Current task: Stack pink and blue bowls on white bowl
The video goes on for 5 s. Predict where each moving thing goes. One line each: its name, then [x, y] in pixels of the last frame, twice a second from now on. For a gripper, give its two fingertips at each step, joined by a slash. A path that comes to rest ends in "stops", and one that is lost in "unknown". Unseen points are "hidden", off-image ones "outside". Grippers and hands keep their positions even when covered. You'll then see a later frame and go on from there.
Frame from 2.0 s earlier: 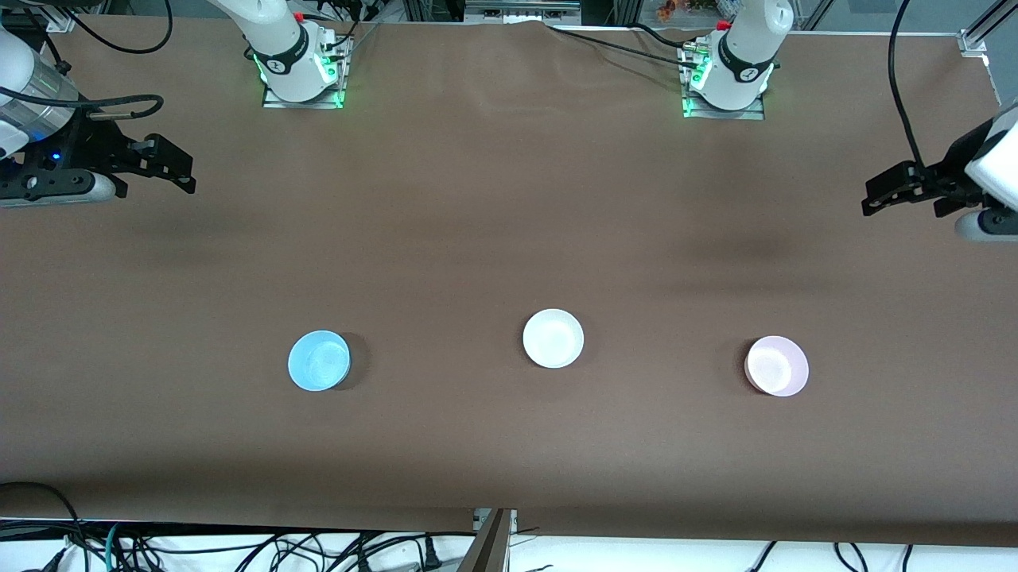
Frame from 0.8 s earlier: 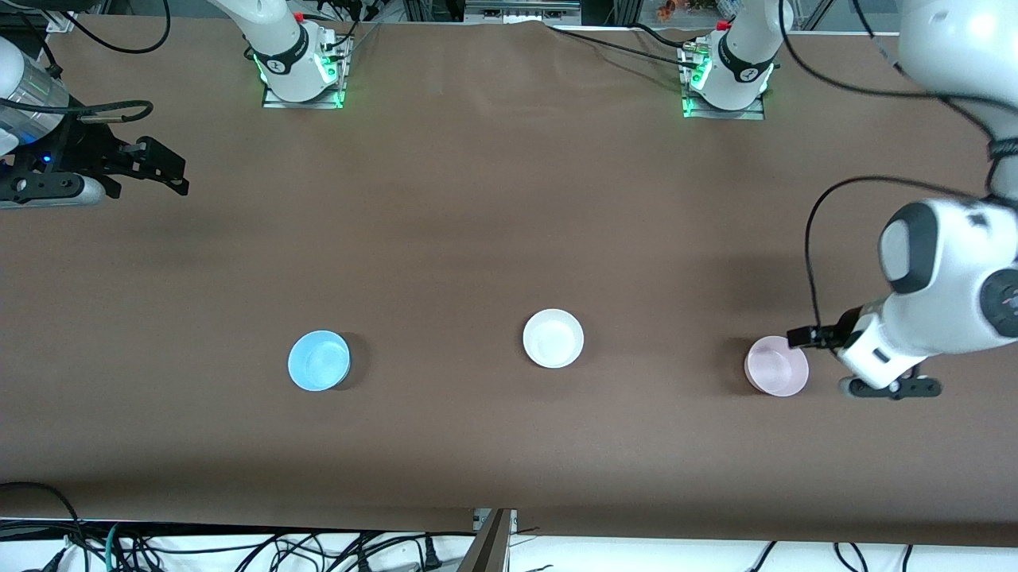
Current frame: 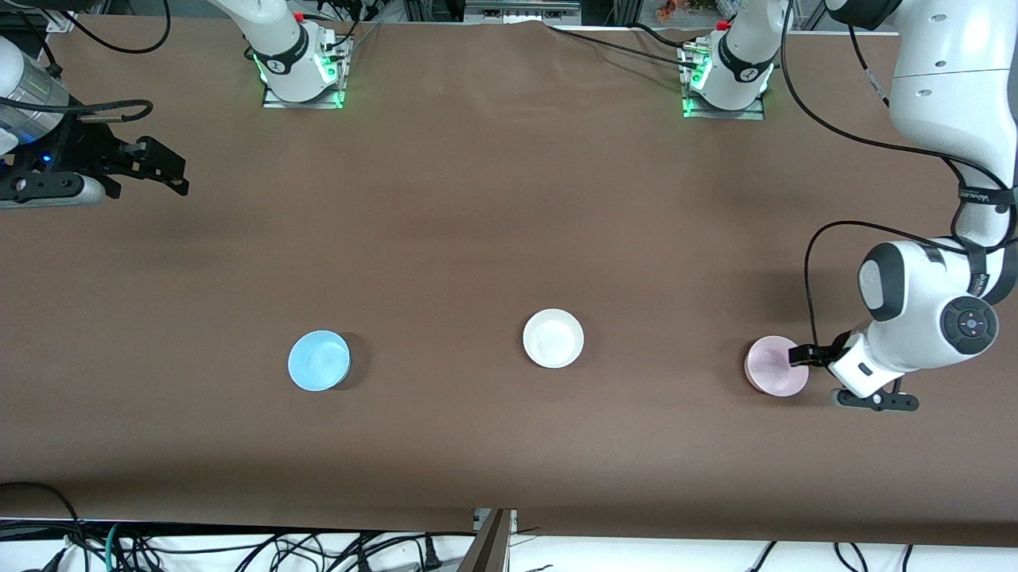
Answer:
pink bowl: [776, 365] [776, 365] [776, 365] [775, 366] [768, 372] [759, 371] [721, 354] [636, 336] [574, 333] [549, 338] [553, 340]
robot's left gripper: [792, 362]/[838, 366] [795, 369]/[839, 372] [791, 369]/[834, 371] [793, 370]/[825, 370] [795, 371]/[798, 371] [786, 369]/[787, 369] [758, 346]/[759, 346] [655, 319]/[656, 318] [590, 315]/[591, 314] [569, 319]/[570, 318] [574, 323]/[575, 322]
robot's right gripper: [121, 192]/[183, 190] [121, 192]/[183, 190] [121, 192]/[183, 190] [121, 192]/[183, 190] [121, 192]/[183, 190] [121, 192]/[183, 190] [121, 192]/[183, 190] [121, 192]/[183, 190] [121, 192]/[183, 190] [122, 196]/[184, 193] [155, 224]/[213, 221]

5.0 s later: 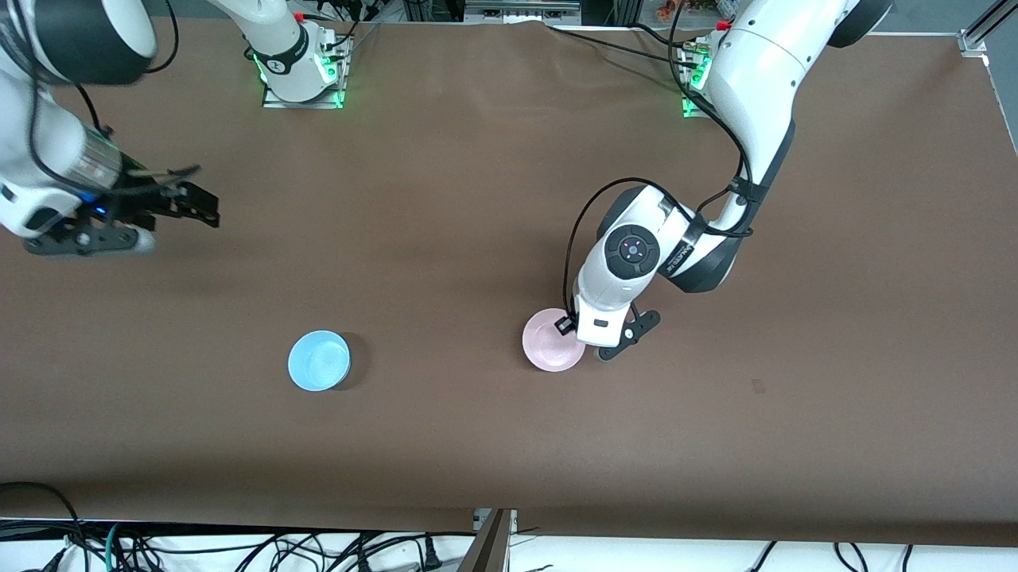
blue bowl: [318, 361] [318, 361] [318, 361] [318, 361] [324, 361] [343, 357] [384, 350] [451, 346] [518, 342] [555, 337] [550, 331]
robot's left gripper: [574, 323]/[575, 322] [570, 318]/[571, 317] [578, 335]/[593, 323] [594, 349]/[619, 330] [604, 352]/[632, 336] [774, 363]/[812, 359] [892, 284]/[939, 287] [866, 273]/[925, 278] [852, 269]/[912, 277] stops
robot's right gripper: [155, 224]/[213, 221] [214, 278]/[267, 272] [262, 334]/[309, 326] [271, 354]/[314, 345] [287, 356]/[314, 351] [312, 358]/[313, 357] [351, 348]/[352, 348] [434, 332]/[435, 332] [527, 328]/[528, 328] [533, 326]/[533, 326] [522, 316]/[522, 316]

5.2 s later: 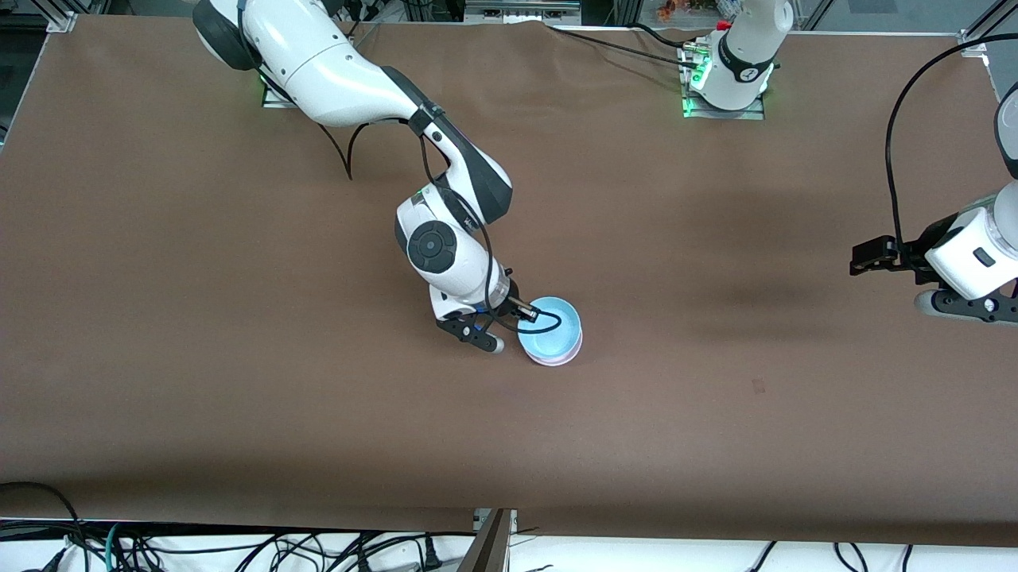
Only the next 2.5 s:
robot's right gripper: [522, 316]/[523, 316] [526, 317]/[526, 318] [522, 321]/[523, 321] [511, 322]/[533, 330] [439, 335]/[481, 351] [297, 329]/[345, 335]

